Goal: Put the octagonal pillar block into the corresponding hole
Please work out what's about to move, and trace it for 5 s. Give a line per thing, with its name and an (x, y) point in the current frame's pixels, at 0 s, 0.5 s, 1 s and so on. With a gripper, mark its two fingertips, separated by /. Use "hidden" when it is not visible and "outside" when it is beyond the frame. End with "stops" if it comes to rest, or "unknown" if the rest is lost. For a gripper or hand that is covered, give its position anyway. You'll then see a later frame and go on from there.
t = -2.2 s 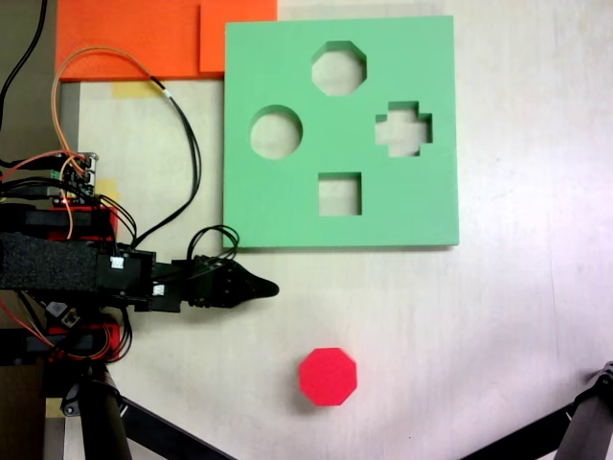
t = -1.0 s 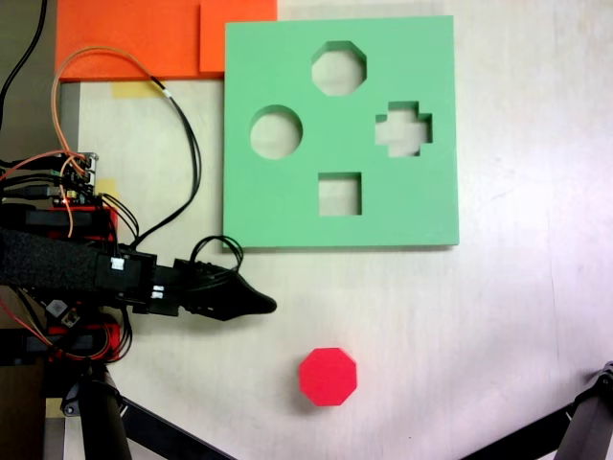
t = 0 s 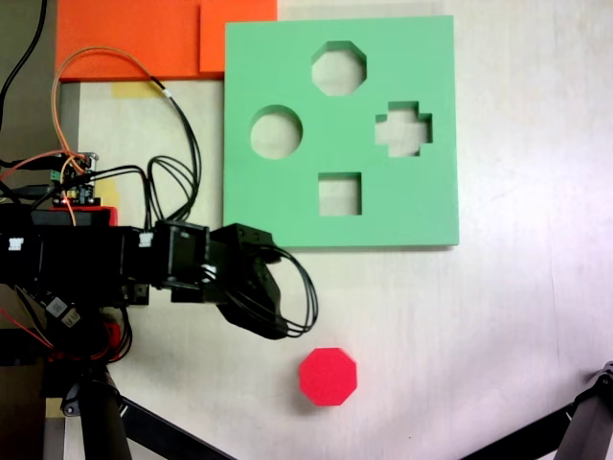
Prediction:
red octagonal block: (328, 377) (328, 377) (328, 377) (328, 377) (328, 377) (328, 377) (326, 372) (316, 324) (296, 214) (300, 137) (320, 83)
gripper: (303, 330)/(275, 267) (326, 351)/(287, 265) (326, 372)/(292, 287) (349, 412)/(322, 324) (347, 423)/(322, 337) (344, 414)/(325, 345) (337, 408)/(321, 350) (337, 387)/(321, 331) (317, 228)/(295, 174) (304, 164)/(287, 112) (339, 104)/(323, 50)

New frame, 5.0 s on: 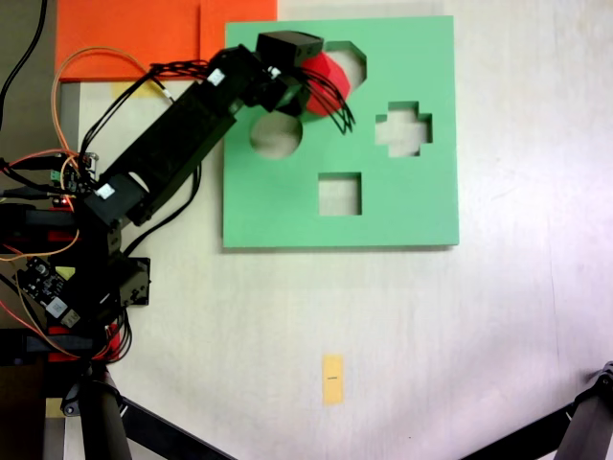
red octagonal block: (320, 83) (336, 63) stops
gripper: (339, 104)/(323, 50) (353, 92)/(337, 38) (358, 91)/(334, 41) (360, 87)/(334, 39) (359, 85)/(333, 38) (359, 82)/(328, 38) (377, 78)/(347, 35) (384, 94)/(332, 18) (353, 254)/(330, 227) (324, 298)/(299, 290) (285, 271)/(260, 272)

